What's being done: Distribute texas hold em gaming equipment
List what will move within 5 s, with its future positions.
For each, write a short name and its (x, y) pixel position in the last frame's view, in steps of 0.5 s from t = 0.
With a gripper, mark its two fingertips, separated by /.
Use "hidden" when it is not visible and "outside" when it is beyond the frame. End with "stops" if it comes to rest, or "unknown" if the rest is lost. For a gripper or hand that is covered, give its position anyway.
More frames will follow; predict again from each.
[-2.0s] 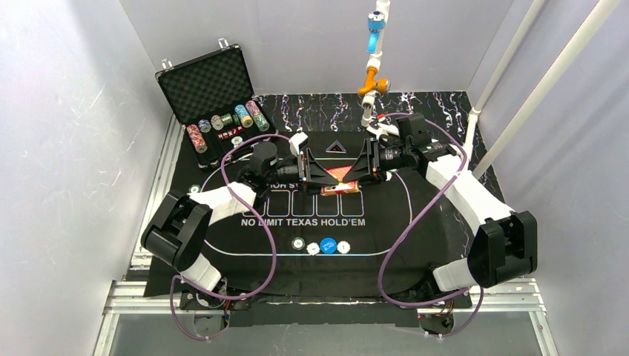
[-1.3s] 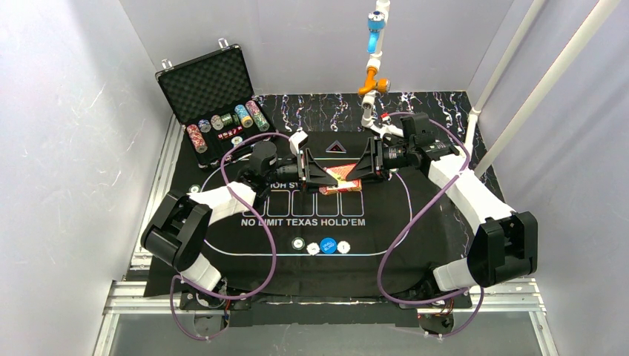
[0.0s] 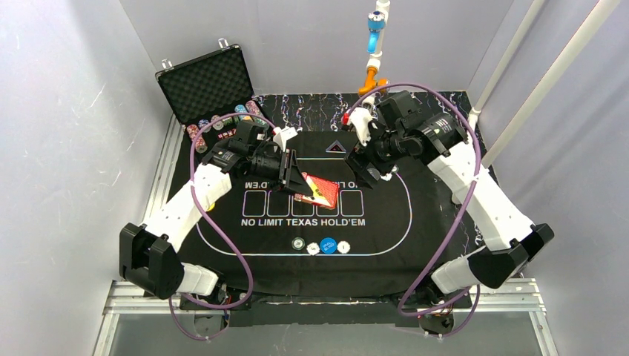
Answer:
red playing card box: (317, 191) (320, 184) (324, 187) (327, 189) (329, 190) (330, 190) (330, 190) (330, 190) (333, 192) (337, 194) (342, 195)
right gripper: (360, 181)/(372, 188) (338, 191)/(357, 197) (321, 198)/(344, 208) (322, 194)/(336, 209) (331, 184)/(329, 205) (333, 183)/(328, 205) (333, 183)/(327, 205) (333, 183)/(328, 205) (336, 183)/(330, 205) (340, 185)/(334, 206) (345, 186)/(338, 207)

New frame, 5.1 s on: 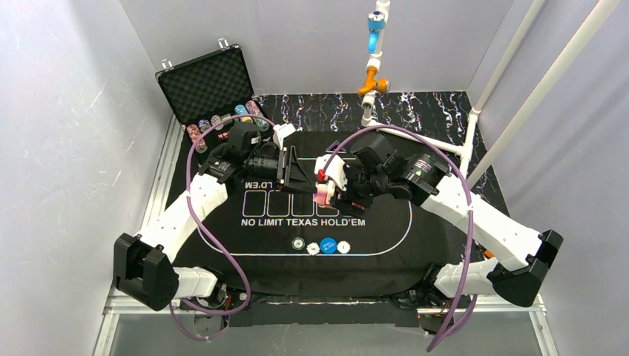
red playing card box: (343, 196) (349, 193) (354, 190) (357, 189) (357, 190) (358, 191) (359, 192) (361, 194) stops
red-backed playing card: (330, 195) (335, 190) (340, 185) (341, 183) (339, 184) (337, 185) (319, 198) (297, 212) (275, 227) (278, 235) (288, 238)
left gripper: (313, 184)/(313, 193) (321, 183)/(319, 191) (329, 182)/(325, 189) (333, 183)/(329, 188) (334, 184)/(330, 188) (334, 185)/(331, 188) (315, 196)/(312, 198) (293, 208)/(290, 210) (270, 220)/(267, 222) (273, 227)/(270, 229) (284, 221)/(282, 224)
right gripper: (346, 186)/(339, 208) (352, 183)/(345, 205) (359, 181)/(350, 203) (362, 180)/(353, 202) (362, 181)/(353, 203) (363, 182)/(354, 204) (364, 183)/(355, 205) stops

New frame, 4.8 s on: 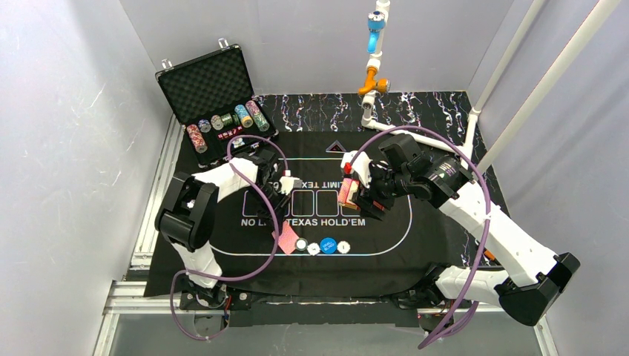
red-backed playing card: (286, 237) (291, 240) (295, 244) stops
red-backed playing card: hidden hidden hidden (341, 194) (336, 194) (334, 194) (326, 191) (303, 186) (243, 187) (208, 207) (194, 224)
left gripper: (280, 229)/(277, 231) (289, 211)/(287, 215) (298, 193)/(297, 198) (323, 189)/(321, 196) (329, 191)/(326, 195) (328, 188)/(326, 191) (319, 186)/(316, 190) (295, 184)/(292, 187) (235, 185)/(233, 187) (202, 206)/(200, 209) (188, 224)/(186, 227)

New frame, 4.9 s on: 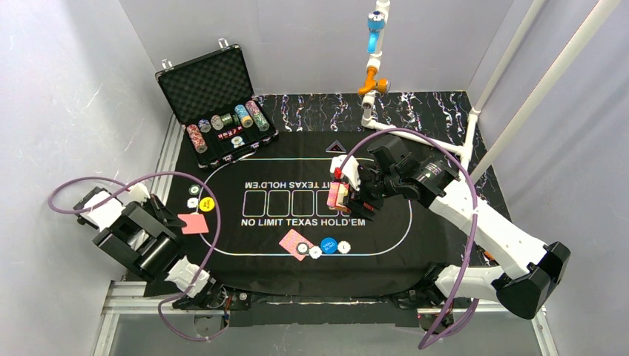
red-backed playing card: (193, 223) (200, 226) (208, 229) (212, 232) stops
red-backed playing card: hidden hidden hidden hidden hidden hidden (340, 193) (338, 193) (334, 193) (329, 191) (308, 175)
left gripper: (187, 223)/(185, 226) (193, 226)/(191, 229) (200, 229)/(197, 232) (201, 223)/(196, 228) (242, 196)/(238, 204) (313, 182)/(309, 189) (335, 188)/(331, 194) (334, 186)/(330, 190) (332, 189)/(329, 193) (326, 189)/(324, 193) (302, 173)/(299, 177)

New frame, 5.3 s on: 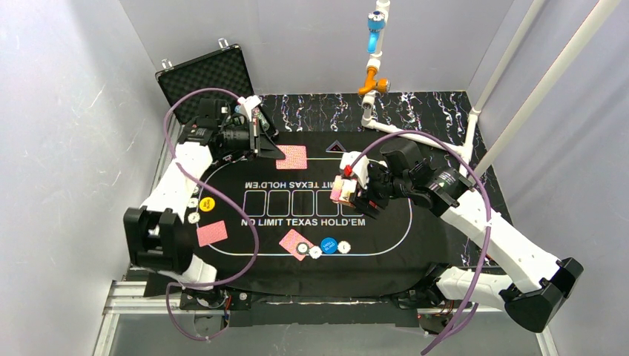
red playing card box: (357, 193) (356, 183) (361, 178) (365, 179) (368, 181) (370, 182) (372, 188) (363, 187) (357, 185) stops
red-backed playing card: (292, 157) (323, 166) (343, 174) (351, 174) (358, 174) (363, 174) (364, 174) hidden hidden hidden hidden
left gripper: (286, 155)/(284, 159) (318, 162)/(315, 164) (337, 171)/(333, 173) (344, 171)/(340, 173) (351, 169)/(346, 171) (353, 168)/(345, 171) (345, 176)/(335, 179) (333, 167)/(328, 173) (336, 180)/(332, 186) (329, 180)/(326, 186) (327, 178)/(324, 184)
right gripper: (362, 183)/(355, 205) (361, 174)/(354, 195) (366, 169)/(358, 190) (370, 169)/(362, 191) (373, 171)/(365, 193) (376, 172)/(368, 194) (379, 178)/(371, 200) (372, 177)/(364, 200) (365, 176)/(357, 200) stops

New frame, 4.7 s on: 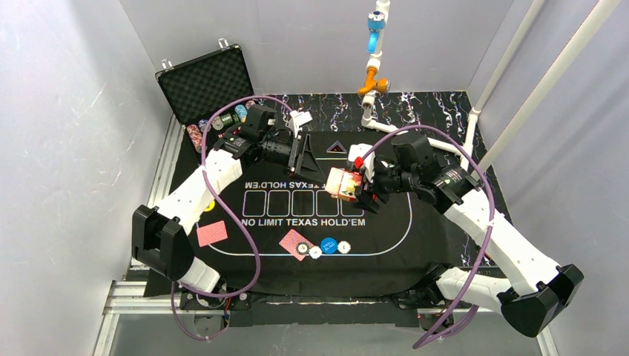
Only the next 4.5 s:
red-backed playing card: (341, 183) (335, 182) (322, 177) (303, 170) (280, 206) (280, 227) (290, 238) (295, 241) stops
left gripper: (324, 176)/(321, 183) (328, 179)/(325, 184) (317, 177)/(315, 181) (296, 169)/(293, 173) (275, 203)/(272, 206) (275, 221)/(272, 224) (284, 230)/(281, 232) (289, 236)/(283, 236) (300, 212)/(293, 212) (318, 169)/(315, 176)

